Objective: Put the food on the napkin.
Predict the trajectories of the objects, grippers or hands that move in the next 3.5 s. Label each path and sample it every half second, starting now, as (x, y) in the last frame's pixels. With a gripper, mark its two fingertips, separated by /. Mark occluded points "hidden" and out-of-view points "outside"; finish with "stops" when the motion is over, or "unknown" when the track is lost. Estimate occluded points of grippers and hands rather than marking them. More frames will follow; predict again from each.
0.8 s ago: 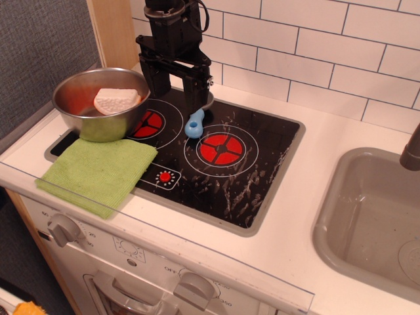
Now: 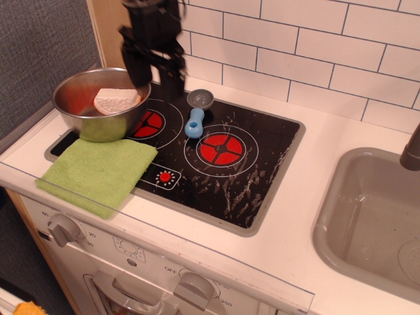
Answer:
white and orange toy sushi: (117, 102) (116, 101) (114, 100) (120, 106) (94, 67) (84, 96) (75, 125) (67, 148)
black robot gripper: (140, 86)/(173, 100) (104, 66)/(133, 84) (108, 87)/(135, 104) (112, 102)/(134, 117) (83, 66)/(108, 81) (73, 94)/(98, 110) (63, 123)/(89, 140) (54, 146)/(82, 163)

